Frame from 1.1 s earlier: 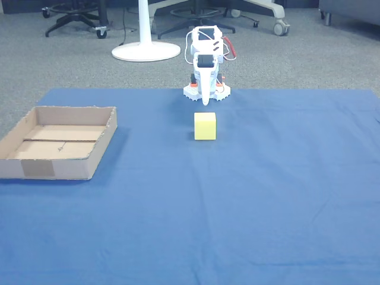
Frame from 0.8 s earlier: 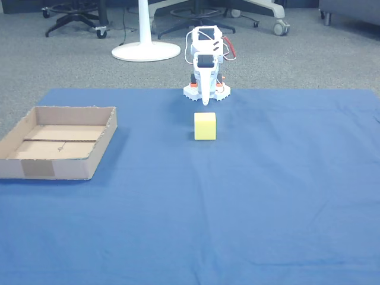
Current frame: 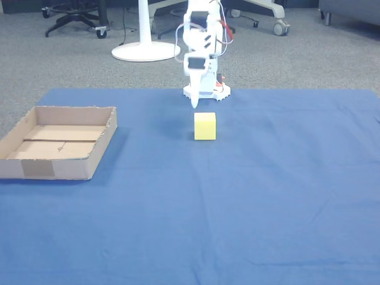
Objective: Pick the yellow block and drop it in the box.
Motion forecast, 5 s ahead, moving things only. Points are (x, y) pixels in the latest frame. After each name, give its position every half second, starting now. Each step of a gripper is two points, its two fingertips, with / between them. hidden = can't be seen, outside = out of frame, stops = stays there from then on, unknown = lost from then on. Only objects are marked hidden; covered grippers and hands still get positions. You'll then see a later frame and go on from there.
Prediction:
yellow block: (205, 126) (205, 126) (205, 121) (115, 55) (66, 110) (71, 129) stops
white robot gripper: (194, 108)/(195, 104) (204, 121)/(201, 115) (205, 129)/(204, 121) (102, 53)/(122, 58) (55, 109)/(73, 109) (82, 107)/(93, 105) (148, 83)/(150, 79) (206, 105)/(206, 102) stops

